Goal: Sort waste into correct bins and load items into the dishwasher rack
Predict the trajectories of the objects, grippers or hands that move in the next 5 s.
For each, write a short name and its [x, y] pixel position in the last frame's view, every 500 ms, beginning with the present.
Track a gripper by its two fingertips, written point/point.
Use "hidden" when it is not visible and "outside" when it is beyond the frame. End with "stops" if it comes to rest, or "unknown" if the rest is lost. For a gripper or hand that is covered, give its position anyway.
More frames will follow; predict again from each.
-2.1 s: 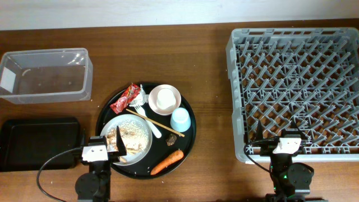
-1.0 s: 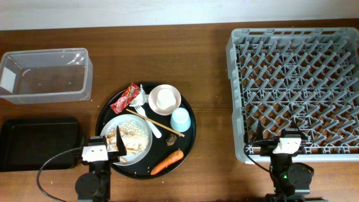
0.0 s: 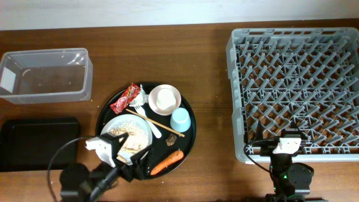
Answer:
grey plate: [126, 140] [126, 140] [126, 140] [125, 140] [125, 140] [125, 140] [125, 139] [124, 138] [121, 134] [101, 128] [66, 133]
rice and food scraps: [126, 139] [126, 139] [126, 139] [124, 139] [124, 139] [124, 139] [124, 138] [123, 137] [118, 134] [99, 130] [66, 139]
robot's left gripper: [128, 134]/[151, 144] [128, 134]/[150, 132] [132, 140]/[156, 138] [141, 141]/[157, 141] [146, 139]/[158, 140] [148, 140]/[154, 140] [149, 139]/[151, 139] [149, 138]/[149, 138] [148, 133]/[148, 133] [130, 122]/[130, 122] [86, 112]/[86, 112]

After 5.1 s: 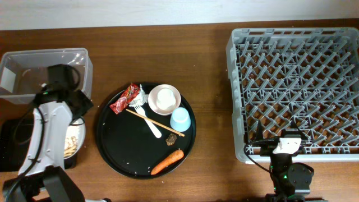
grey plate: [59, 134] [48, 130] [44, 127] [41, 124] [38, 121] [37, 119] [51, 116] [78, 126] [105, 136] [116, 133] [119, 134]
rice and food scraps: [59, 141] [49, 145] stops
robot's left gripper: [79, 112]/[79, 112] [48, 111]/[48, 111] [30, 108]/[30, 108] [18, 109]/[18, 109] [14, 111]/[14, 111] [13, 111]/[13, 111] [26, 100]/[26, 100] [90, 116]/[90, 116] [130, 126]/[130, 126] [139, 122]/[140, 121] [135, 123]/[140, 122]

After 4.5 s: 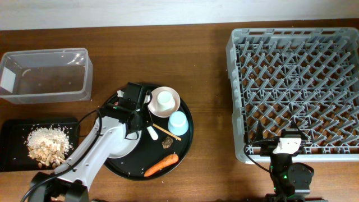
grey plate: [116, 133] [119, 134] [121, 135] [120, 135] [120, 135] [120, 135] [120, 136] [120, 137] stops
orange carrot: [162, 165] [162, 165] [162, 165] [162, 165] [162, 165] [162, 165] [162, 165] [163, 161] [165, 158] [160, 151] [102, 138]
robot's left gripper: [139, 122]/[140, 121] [135, 123]/[140, 121] [116, 106]/[144, 100] [126, 123]/[154, 120] [147, 164]/[169, 168] [147, 160]/[168, 164] [154, 159]/[172, 164] [156, 159]/[170, 162] [161, 157]/[168, 159] [162, 154]/[168, 156] [97, 118]/[103, 115]

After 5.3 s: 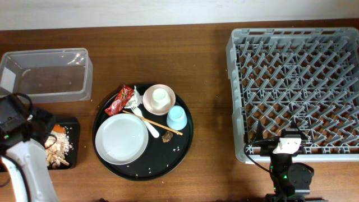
orange carrot: [47, 128] [44, 139] stops
robot's left gripper: [45, 126]/[48, 120] [42, 148]/[44, 141] [53, 123]/[55, 112] [137, 125]/[151, 120] [156, 125]/[175, 136] [159, 130]/[173, 140] [161, 130]/[174, 140] [162, 131]/[173, 139] [162, 133]/[172, 140] [164, 134]/[170, 139] [163, 136]/[166, 139]

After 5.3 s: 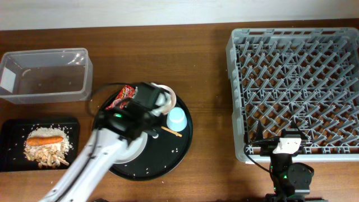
robot's left gripper: [154, 117]/[158, 119] [53, 125]/[56, 121] [58, 132]/[66, 122] [101, 99]/[113, 89] [106, 99]/[125, 93] [113, 91]/[130, 88] [116, 94]/[125, 94] [117, 98]/[126, 99] [121, 100]/[131, 101] [121, 99]/[130, 100] [125, 101]/[125, 101]

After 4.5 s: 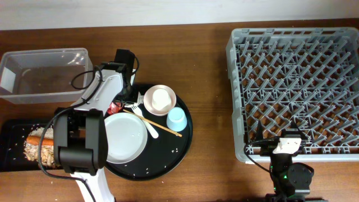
crumpled white tissue: [134, 98] [134, 98] [137, 98] [136, 97] [135, 95] [92, 76] [49, 57] hidden [44, 91] stops
red wrapper: [119, 102] [120, 102] [125, 100] [126, 99] stops
robot's left gripper: [121, 99]/[130, 100] [125, 101]/[125, 101] [134, 101]/[134, 101] [130, 97]/[133, 97] [131, 97]/[131, 97] [104, 73]/[104, 73] [44, 71]/[48, 67] [44, 79]/[59, 66] [106, 80]/[120, 75] [118, 93]/[129, 92] [125, 96]/[137, 96]

